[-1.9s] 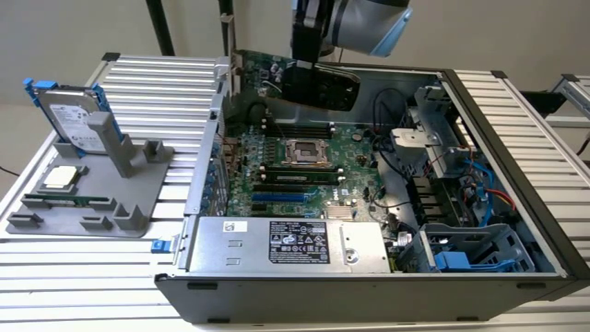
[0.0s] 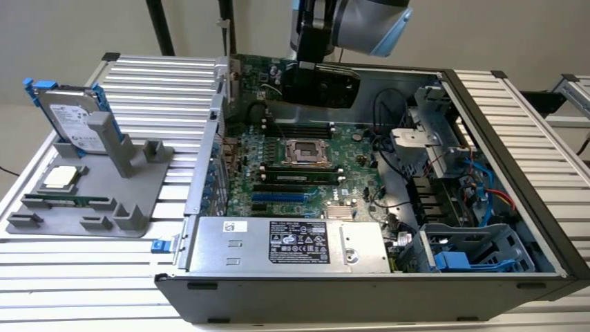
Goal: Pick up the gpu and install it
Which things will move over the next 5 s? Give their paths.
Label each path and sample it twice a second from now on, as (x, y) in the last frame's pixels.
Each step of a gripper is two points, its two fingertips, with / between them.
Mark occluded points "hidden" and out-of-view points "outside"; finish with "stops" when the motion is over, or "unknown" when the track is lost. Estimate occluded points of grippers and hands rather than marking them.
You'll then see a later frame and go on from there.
graphics card with black cooler: (292, 79) (292, 79) (292, 80) (292, 80) (294, 82) (295, 83) (297, 85) (298, 86) stops
gripper: (303, 79)/(303, 79) (303, 79)/(303, 79) (303, 79)/(303, 79) (303, 80)/(303, 80) (303, 81)/(303, 81) (305, 83)/(305, 83) (308, 84)/(308, 84) (310, 86)/(310, 86) stops

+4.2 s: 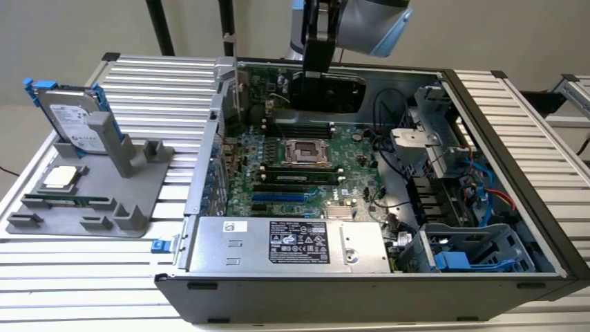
graphics card with black cooler: (299, 88) (299, 89) (300, 90) (300, 92) (300, 94) (300, 95) (299, 95) (299, 96) (299, 98) stops
gripper: (310, 86)/(310, 86) (310, 88)/(310, 88) (310, 90)/(310, 90) (310, 92)/(310, 92) (310, 94)/(310, 94) (310, 94)/(310, 94) (310, 95)/(310, 95) (309, 96)/(309, 96) stops

